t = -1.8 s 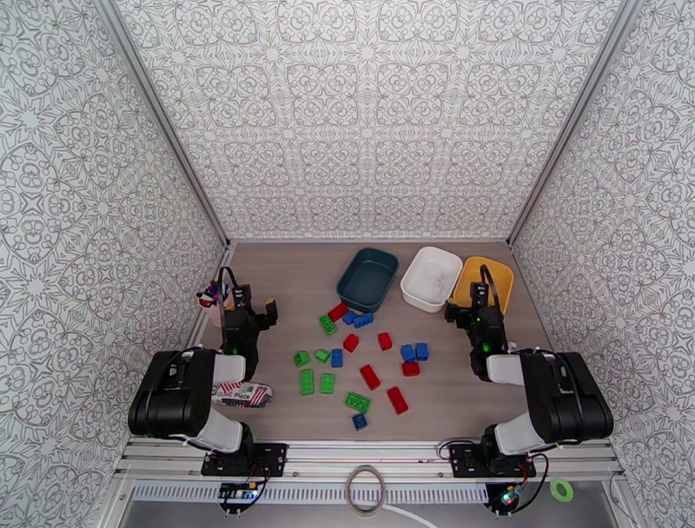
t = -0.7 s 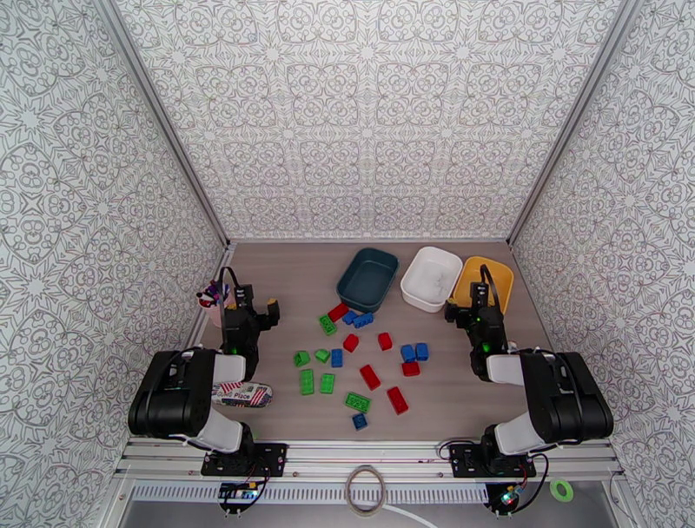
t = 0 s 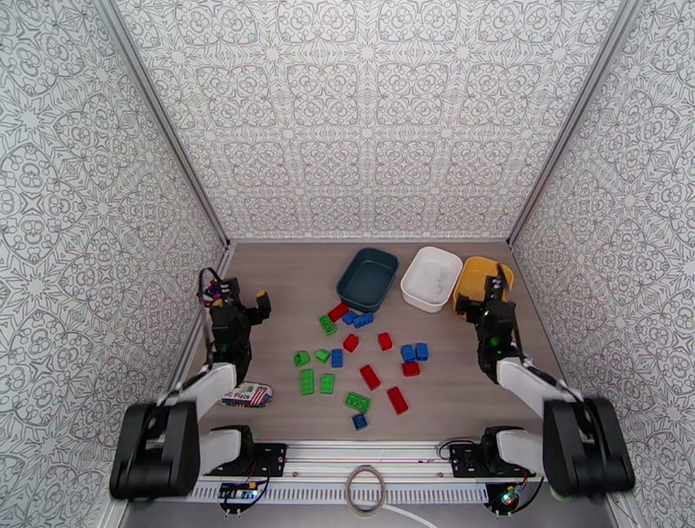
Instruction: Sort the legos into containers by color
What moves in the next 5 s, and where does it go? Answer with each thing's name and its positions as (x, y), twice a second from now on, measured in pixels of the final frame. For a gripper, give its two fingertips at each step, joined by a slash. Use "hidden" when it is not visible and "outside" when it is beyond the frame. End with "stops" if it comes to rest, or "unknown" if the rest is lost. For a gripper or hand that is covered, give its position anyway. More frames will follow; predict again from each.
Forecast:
long red lego brick: (397, 400) (397, 400) (397, 400) (397, 400) (399, 400) (400, 400) (400, 382) (427, 329) (466, 297) (471, 298) hidden
left gripper: (214, 298)/(261, 293) (206, 293)/(247, 288) (281, 329)/(313, 325) (308, 352)/(340, 349) (303, 360)/(334, 357) (298, 367)/(328, 365) (301, 361)/(332, 359) (328, 325)/(360, 321) (370, 303)/(402, 302) (365, 302)/(396, 302) (336, 307)/(367, 304)
right gripper: (463, 296)/(506, 301) (479, 303)/(517, 313) (424, 342)/(457, 348) (392, 391)/(426, 391) (392, 395)/(419, 394) (393, 399)/(412, 397) (392, 384)/(408, 382) (420, 328)/(435, 331) (460, 292)/(474, 299) (470, 286)/(490, 297) (439, 299)/(465, 309)

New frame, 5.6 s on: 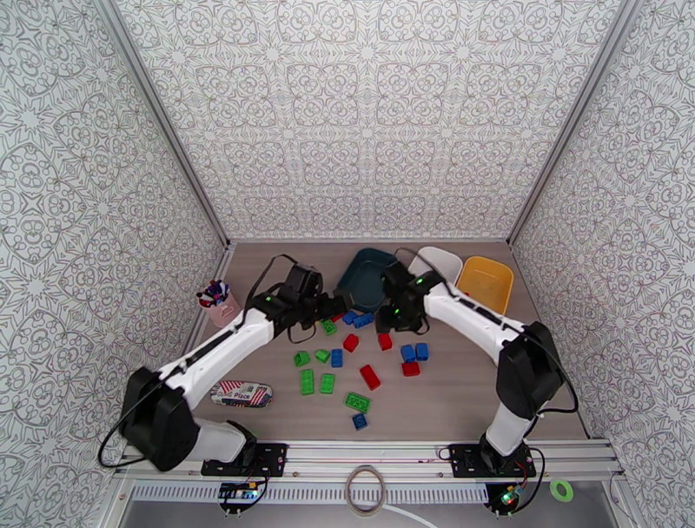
long red lego brick: (369, 377) (369, 377) (368, 384) (370, 386) (379, 367) (418, 328) (470, 303) (481, 303) (482, 310) stops
left gripper: (312, 316)/(342, 307) (284, 354)/(314, 341) (276, 363)/(307, 350) (276, 365)/(307, 352) (291, 364)/(322, 347) (342, 337)/(374, 323) (397, 314)/(430, 309) (411, 313)/(443, 316) (396, 310)/(427, 313) (360, 312)/(392, 309) (343, 330)/(373, 326)
right gripper: (383, 327)/(414, 327) (355, 372)/(383, 365) (355, 380)/(379, 372) (361, 385)/(378, 379) (371, 366)/(387, 362) (412, 323)/(427, 325) (469, 295)/(480, 306) (487, 286)/(500, 303) (482, 283)/(499, 303) (438, 301)/(464, 313) (412, 348)/(442, 352)

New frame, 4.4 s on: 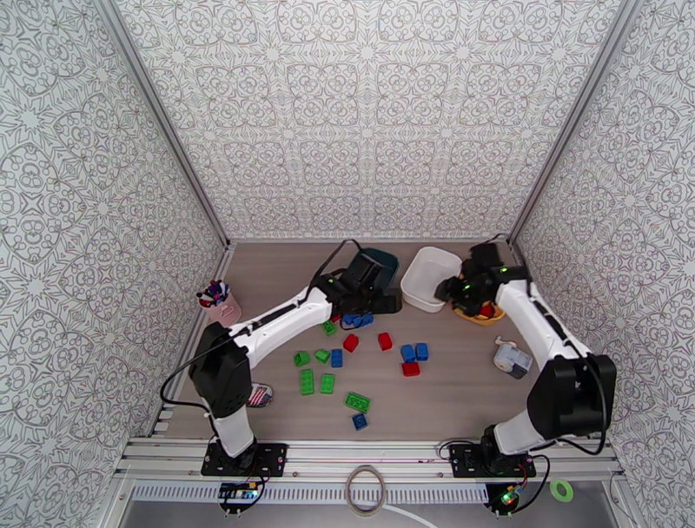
small red lego brick: (410, 368) (410, 368) (410, 368) (410, 368) (412, 368) hidden hidden hidden (474, 294) (477, 295) (482, 296)
left gripper: (363, 310)/(394, 306) (345, 328)/(376, 323) (333, 344)/(363, 338) (333, 347)/(364, 341) (336, 347)/(367, 341) (346, 341)/(377, 336) (360, 332)/(391, 326) (374, 323)/(405, 315) (387, 314)/(419, 304) (367, 319)/(399, 310) (339, 328)/(370, 320)
right gripper: (442, 294)/(467, 307) (415, 342)/(445, 347) (399, 372)/(429, 372) (398, 372)/(425, 371) (401, 370)/(422, 367) (409, 359)/(426, 358) (426, 336)/(445, 341) (451, 310)/(471, 322) (476, 284)/(497, 303) (452, 294)/(476, 308) (416, 313)/(443, 319)

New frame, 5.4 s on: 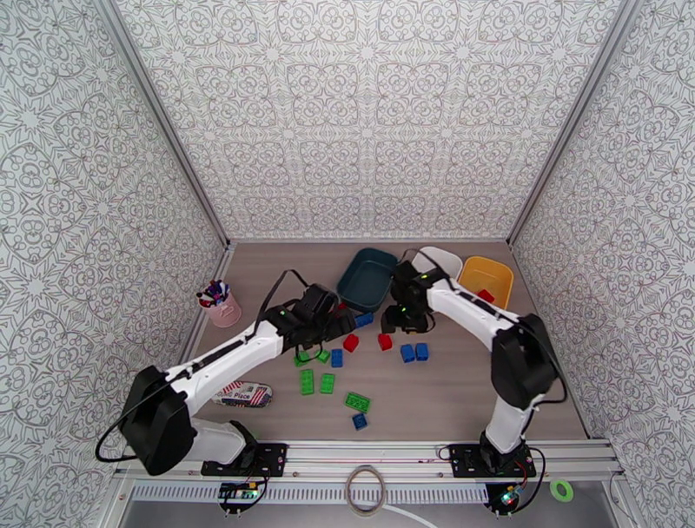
small red lego brick: (384, 341) (384, 341) (383, 340) (383, 340) (383, 340) (390, 332) (417, 305) (459, 298) (483, 295) (481, 298) hidden
left gripper: (317, 335)/(347, 328) (306, 351)/(337, 342) (307, 355)/(338, 343) (312, 353)/(342, 341) (313, 353)/(343, 341) (327, 338)/(357, 327) (363, 309)/(394, 301) (397, 306)/(428, 302) (404, 304)/(435, 303) (371, 304)/(401, 301) (341, 314)/(371, 312)
right gripper: (388, 328)/(417, 328) (372, 339)/(400, 336) (372, 338)/(399, 335) (371, 337)/(397, 334) (375, 337)/(392, 334) (382, 328)/(399, 326) (410, 301)/(427, 302) (458, 288)/(474, 299) (483, 279)/(500, 297) (473, 277)/(493, 295) (431, 294)/(455, 307)

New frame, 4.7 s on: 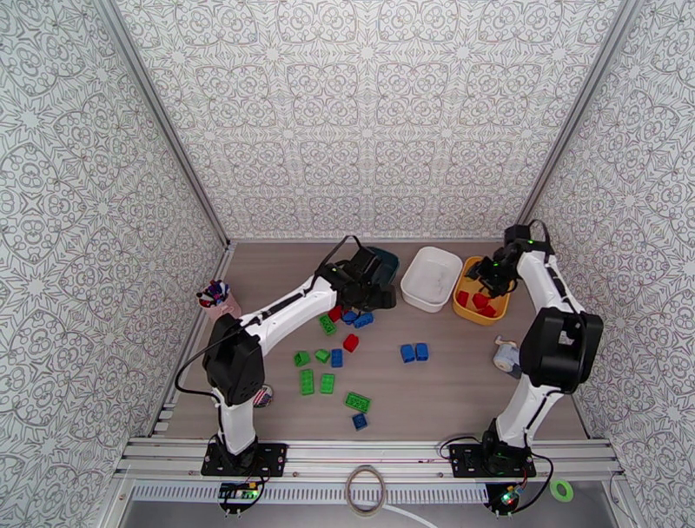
small red lego brick: (351, 342) (351, 342) (351, 342) (351, 342) (347, 340) (350, 337) (360, 325) (406, 316) (453, 307) (471, 303) hidden
left gripper: (357, 304)/(388, 301) (331, 320)/(361, 320) (293, 339)/(323, 330) (275, 350)/(304, 339) (275, 350)/(304, 339) (278, 348)/(308, 338) (300, 340)/(329, 331) (340, 326)/(370, 324) (380, 313)/(410, 318) (370, 305)/(399, 311) (318, 311)/(347, 309)
right gripper: (469, 276)/(490, 294) (406, 306)/(432, 315) (349, 343)/(377, 343) (338, 345)/(365, 344) (337, 337)/(359, 335) (341, 333)/(359, 331) (352, 321)/(370, 320) (403, 306)/(424, 311) (454, 291)/(477, 301) (457, 281)/(480, 293) (392, 299)/(419, 301)

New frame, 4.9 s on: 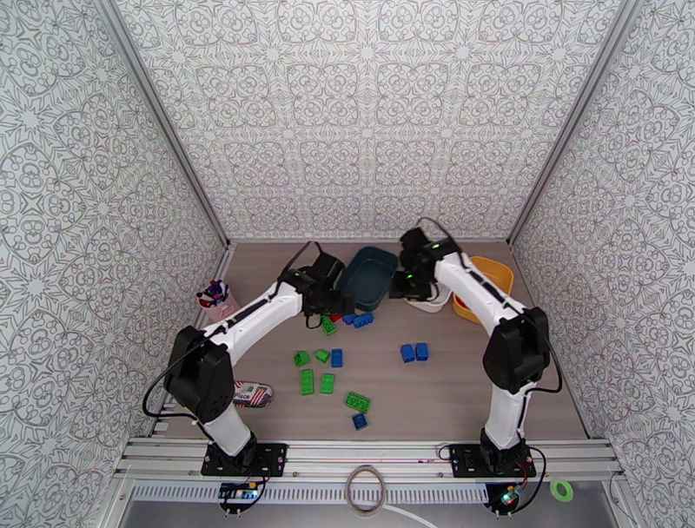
long red lego brick: (338, 312) (338, 312) (338, 312) (338, 312) (338, 312) hidden hidden (345, 306) (367, 310) (385, 311) (390, 311)
left gripper: (319, 311)/(349, 309) (310, 314)/(340, 312) (309, 314)/(337, 314) (319, 311)/(342, 314) (326, 310)/(343, 316) (328, 311)/(342, 318) (329, 312)/(341, 319) (335, 307)/(346, 315) (361, 305)/(369, 316) (380, 306)/(386, 318) (384, 305)/(389, 317)
right gripper: (394, 296)/(421, 298) (384, 313)/(410, 313) (376, 318)/(401, 317) (372, 305)/(395, 305) (370, 298)/(392, 299) (378, 300)/(401, 302) (386, 302)/(410, 305) (393, 302)/(417, 311) (390, 300)/(412, 314) (389, 300)/(409, 317) (390, 301)/(407, 318)

